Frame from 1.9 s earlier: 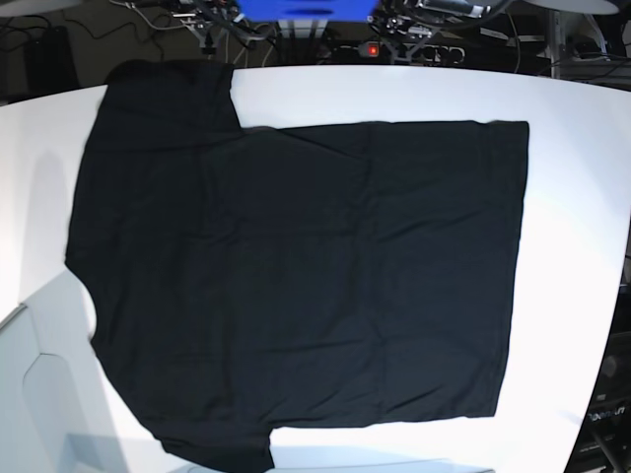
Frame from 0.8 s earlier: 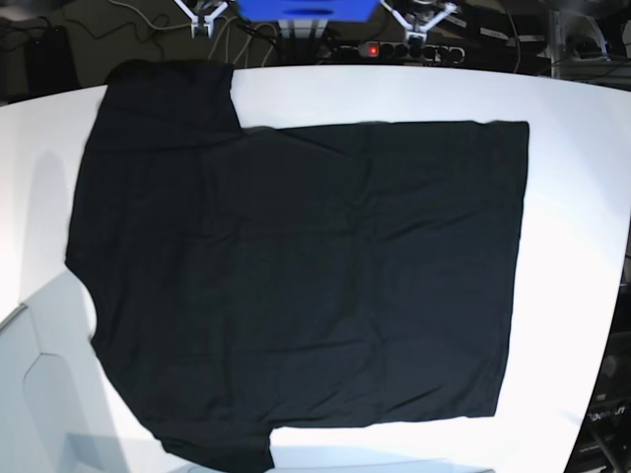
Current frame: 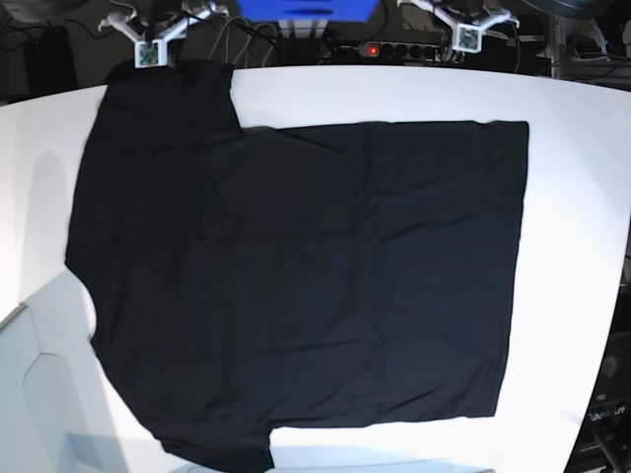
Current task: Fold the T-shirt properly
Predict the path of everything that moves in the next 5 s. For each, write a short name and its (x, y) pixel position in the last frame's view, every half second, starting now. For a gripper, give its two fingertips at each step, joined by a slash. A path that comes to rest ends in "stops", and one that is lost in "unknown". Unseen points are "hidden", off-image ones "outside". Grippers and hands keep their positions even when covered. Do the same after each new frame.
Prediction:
robot's left gripper: (448, 54)/(444, 54) (514, 101)/(490, 103) (550, 132)/(523, 141) (537, 133)/(512, 143) (527, 125)/(502, 132) (517, 126)/(513, 128) (513, 128)/(512, 129) (513, 128)/(512, 129) (513, 130)/(512, 130) (531, 135)/(530, 136) (531, 136)/(531, 136)
robot's right gripper: (178, 63)/(177, 63) (190, 78)/(165, 80) (165, 94)/(139, 95) (151, 96)/(126, 96) (153, 96)/(127, 96) (134, 99)/(109, 96) (117, 111)/(87, 104) (121, 111)/(92, 107) (109, 103)/(107, 102) (106, 117)/(101, 117) (120, 115)/(76, 110)

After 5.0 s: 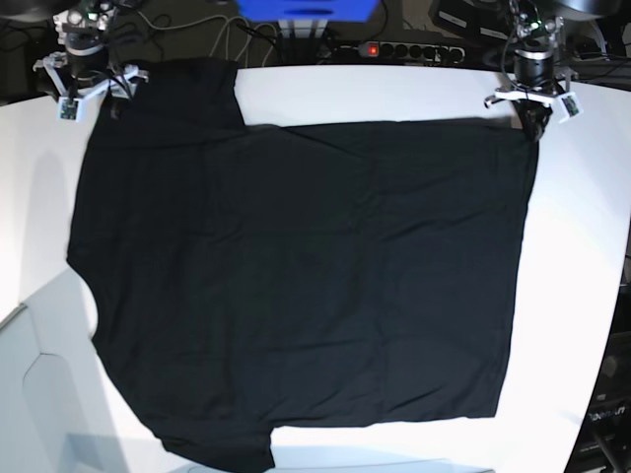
black T-shirt: (286, 265) (286, 265) (286, 265) (286, 265) (285, 263) (283, 257) (283, 261) (284, 277) (284, 291) (286, 300) (288, 307)
robot's left gripper: (531, 136)/(531, 136) (531, 136)/(531, 136) (531, 136)/(530, 136) (531, 136)/(530, 136) (531, 136)/(530, 136) (532, 135)/(531, 136) (539, 140)/(538, 140) (547, 160)/(546, 161) (552, 188)/(551, 188) (542, 217)/(541, 218) (540, 237)/(539, 238)
robot's right gripper: (120, 115)/(76, 110) (140, 103)/(97, 103) (141, 108)/(99, 109) (130, 109)/(109, 109) (122, 109)/(119, 109) (113, 104)/(110, 104) (114, 126)/(111, 126) (108, 172)/(104, 172) (96, 202)/(93, 202) (112, 228)/(109, 228) (124, 278)/(120, 279)

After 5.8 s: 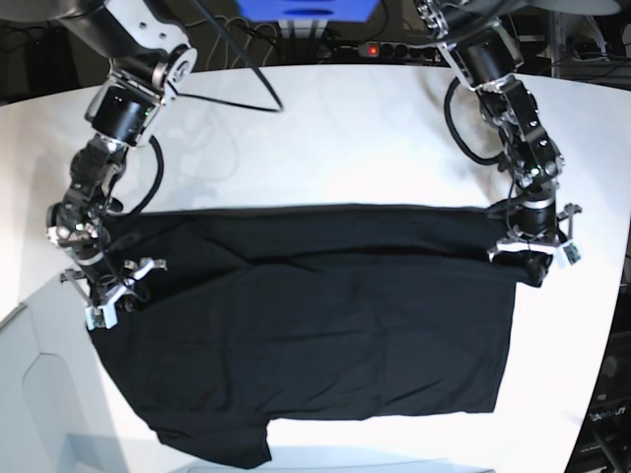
black T-shirt: (291, 317) (292, 319) (292, 320) (293, 320) (293, 320) (293, 320) (292, 319) (292, 314) (295, 281) (300, 241) (295, 240)
robot's left gripper: (537, 277)/(537, 277) (532, 281)/(532, 282) (531, 286)/(530, 287) (542, 283)/(513, 299) (541, 232)/(512, 250) (515, 236)/(505, 242) (510, 237)/(509, 238) (513, 227)/(512, 228) (529, 194)/(527, 195) (539, 145)/(537, 146) (544, 153)/(543, 154)
robot's right gripper: (137, 308)/(134, 308) (140, 308)/(137, 308) (140, 308)/(137, 308) (144, 304)/(135, 305) (141, 312)/(119, 315) (106, 285)/(83, 287) (96, 248)/(76, 248) (95, 235)/(80, 234) (88, 199)/(85, 199) (83, 159)/(80, 160) (63, 169)/(60, 169)

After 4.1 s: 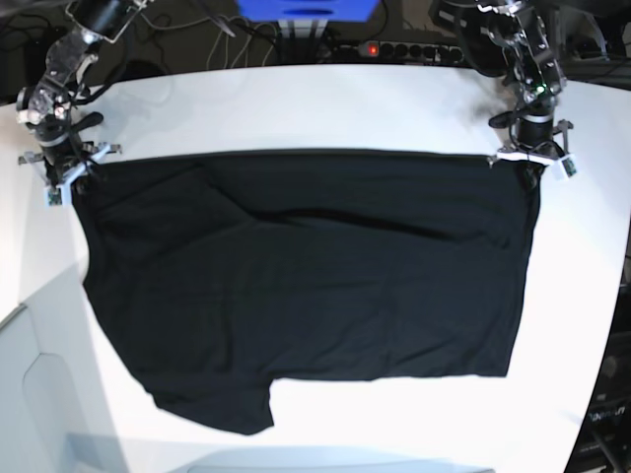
black T-shirt: (296, 273) (301, 233) (294, 241) (294, 238) (295, 232) (295, 208) stops
robot's left gripper: (530, 186)/(528, 187) (538, 137)/(537, 138) (548, 166)/(547, 167) (555, 193)/(553, 194) (546, 143)/(545, 144) (536, 112)/(535, 113) (536, 109)/(534, 110) (548, 97)/(526, 111) (596, 114)/(567, 136) (596, 219)/(564, 241) (570, 266)/(536, 283)
robot's right gripper: (88, 186)/(85, 186) (83, 158)/(80, 158) (61, 184)/(57, 184) (42, 212)/(38, 212) (68, 151)/(65, 151) (74, 127)/(71, 127) (74, 127)/(71, 127) (72, 124)/(56, 125) (47, 168)/(26, 166) (112, 297)/(85, 299) (134, 315)/(112, 314)

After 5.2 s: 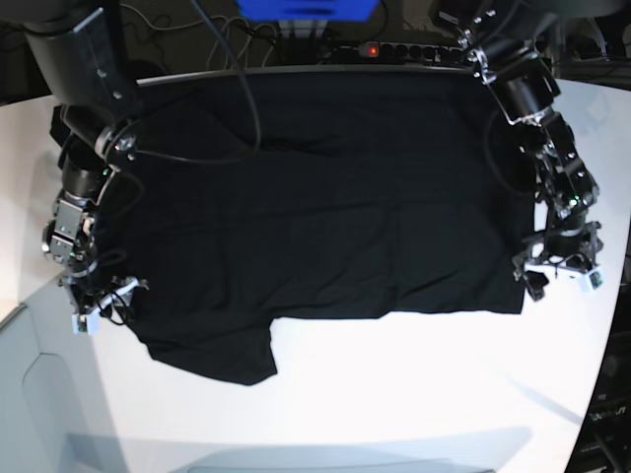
black T-shirt: (294, 204) (294, 204) (294, 204) (294, 204) (293, 204) (293, 201) (295, 176) (293, 160) stops
robot's left gripper: (569, 277)/(536, 296) (531, 289)/(497, 300) (518, 294)/(502, 298) (510, 297)/(508, 298) (516, 301)/(515, 302) (526, 296)/(524, 296) (539, 249)/(537, 250) (539, 200)/(537, 201) (537, 196)/(536, 197) (557, 187)/(530, 199) (573, 207)/(547, 222)
robot's right gripper: (136, 315)/(114, 314) (140, 314)/(120, 312) (137, 311)/(126, 310) (132, 312)/(130, 311) (125, 310)/(123, 310) (29, 300)/(29, 300) (97, 261)/(94, 261) (94, 233)/(92, 233) (105, 214)/(92, 215) (105, 232)/(79, 233) (106, 230)/(79, 231)

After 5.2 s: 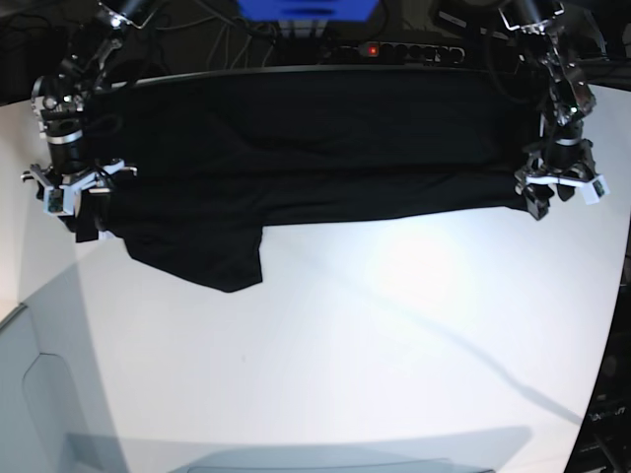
black T-shirt: (291, 158) (291, 158) (291, 158) (293, 159) (293, 159) (293, 170) (294, 184) (294, 194) (294, 194) (294, 180) (295, 167)
robot's left gripper: (561, 202)/(537, 217) (554, 209)/(545, 214) (557, 231)/(557, 231) (557, 230)/(557, 231) (557, 231)/(557, 231) (558, 232)/(557, 232) (564, 252)/(563, 252) (570, 277)/(570, 277) (566, 274)/(566, 275) (562, 251)/(561, 251) (549, 230)/(549, 230)
robot's right gripper: (106, 230)/(79, 231) (106, 231)/(79, 232) (96, 280)/(69, 280) (127, 295)/(101, 298) (160, 264)/(132, 270) (165, 264)/(147, 268) (144, 298)/(141, 299) (132, 361)/(129, 362) (143, 361)/(140, 361) (127, 292)/(124, 293) (113, 230)/(110, 230)

